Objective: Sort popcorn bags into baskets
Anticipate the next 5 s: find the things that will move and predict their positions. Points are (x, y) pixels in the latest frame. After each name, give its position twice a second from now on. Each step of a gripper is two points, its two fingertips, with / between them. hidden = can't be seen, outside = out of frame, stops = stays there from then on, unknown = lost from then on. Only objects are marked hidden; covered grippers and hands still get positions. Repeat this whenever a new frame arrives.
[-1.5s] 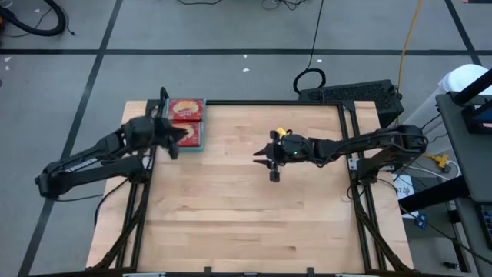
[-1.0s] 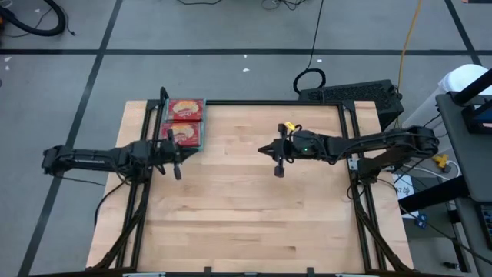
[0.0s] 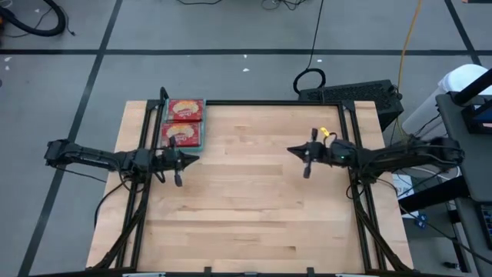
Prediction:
robot's right gripper: (286, 149)/(286, 149) (295, 153)/(295, 153) (300, 156)/(300, 156) (302, 163)/(302, 163) (306, 159)/(306, 159) (309, 165)/(309, 165) stops

